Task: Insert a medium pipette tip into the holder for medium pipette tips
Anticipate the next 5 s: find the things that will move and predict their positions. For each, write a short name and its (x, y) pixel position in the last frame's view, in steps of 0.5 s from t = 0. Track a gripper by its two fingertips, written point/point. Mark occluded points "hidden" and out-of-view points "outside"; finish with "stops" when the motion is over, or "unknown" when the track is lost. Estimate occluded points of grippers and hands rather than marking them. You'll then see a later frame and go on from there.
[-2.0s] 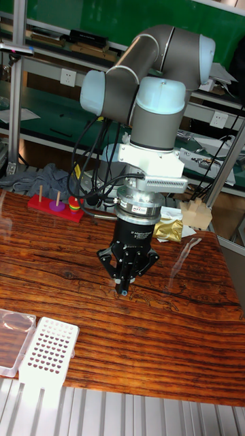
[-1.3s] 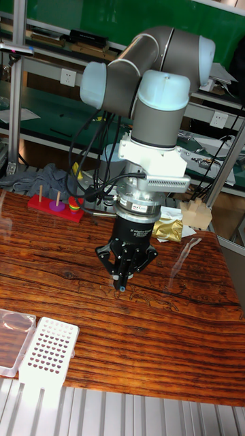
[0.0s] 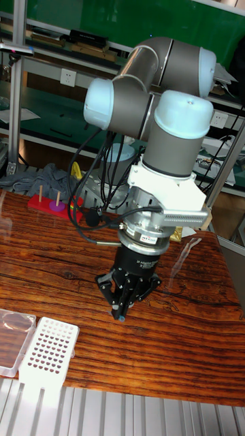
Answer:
translucent blue pipette tip: (118, 316) (116, 317) (115, 319) (115, 322) (116, 324) (119, 325) (119, 324) (116, 323) (109, 319) (100, 328) (94, 334)
black two-finger gripper: (115, 318)/(122, 319) (114, 319)/(121, 320) (113, 320)/(120, 322) (113, 323)/(119, 325) (114, 325)/(121, 327) (117, 327)/(124, 328) (116, 326)/(123, 328) (113, 325)/(120, 326) (106, 321)/(114, 322) (96, 332)/(104, 332) (90, 337)/(98, 338)

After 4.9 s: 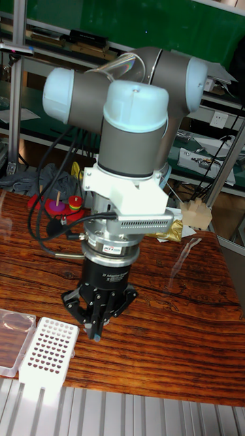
translucent blue pipette tip: (94, 334) (91, 334) (88, 333) (86, 332) (84, 331) (82, 329) (77, 329) (70, 335) (67, 342) (70, 351) (72, 360)
black two-finger gripper: (91, 338)/(99, 338) (88, 337)/(96, 337) (85, 336)/(93, 336) (82, 335)/(90, 335) (80, 333)/(88, 334) (77, 331)/(86, 332) (73, 331)/(81, 332) (66, 337)/(74, 338) (62, 344)/(71, 344) (65, 353)/(73, 353) (67, 362)/(76, 361)

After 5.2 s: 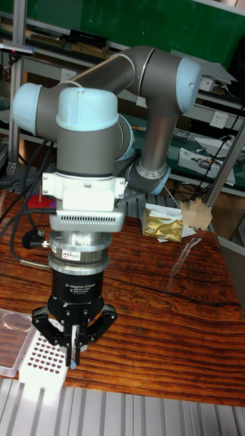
translucent blue pipette tip: (73, 364) (70, 373) (66, 375) (60, 367) (54, 359) (52, 355) (51, 351) (50, 347) stops
black two-finger gripper: (68, 365)/(77, 365) (64, 374)/(74, 374) (60, 376)/(70, 376) (54, 369)/(64, 368) (49, 361)/(59, 360) (47, 356)/(56, 356) (46, 352)/(55, 352) (45, 349)/(54, 349) stops

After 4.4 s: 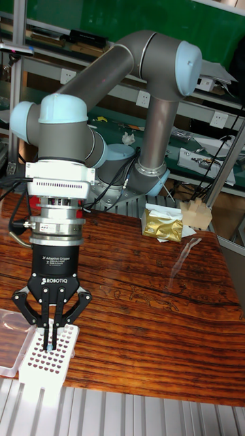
translucent blue pipette tip: (50, 349) (50, 347) (51, 346) (51, 344) (50, 343) (49, 342) (48, 341) (47, 339) (50, 334) (52, 334) (54, 337)
black two-finger gripper: (45, 350)/(54, 349) (46, 348)/(55, 348) (47, 347)/(56, 346) (47, 345)/(56, 345) (46, 344)/(55, 344) (45, 343)/(54, 343) (44, 342)/(53, 342) (42, 339)/(51, 339) (45, 335)/(54, 335) (48, 335)/(57, 335) (49, 337)/(58, 337)

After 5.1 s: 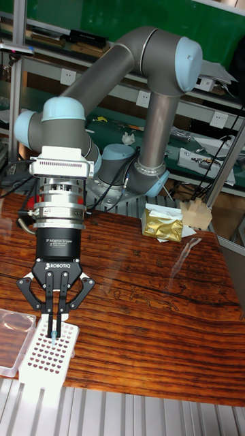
translucent blue pipette tip: (54, 337) (52, 339) (51, 341) (50, 340) (50, 339) (50, 339) (48, 338) (46, 338) (45, 336) stops
black two-finger gripper: (49, 337)/(59, 337) (48, 339)/(57, 339) (46, 341)/(56, 341) (45, 340)/(54, 340) (45, 339)/(54, 339) (46, 339)/(54, 339) (44, 338)/(52, 338) (42, 337)/(50, 337) (41, 336)/(49, 336) stops

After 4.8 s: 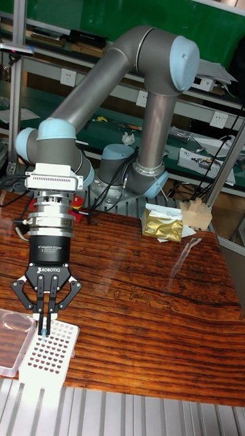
translucent blue pipette tip: (44, 335) (45, 337) (46, 338) (46, 341) (47, 343) (47, 344) stops
black two-finger gripper: (40, 334)/(48, 334) (41, 336)/(49, 336) (42, 338)/(50, 338) (43, 340)/(51, 340) (42, 342)/(52, 341) (38, 342)/(54, 341) (34, 339)/(54, 338) (30, 336)/(53, 335) (28, 325)/(48, 324) (29, 303)/(38, 303) (33, 295)/(37, 295)

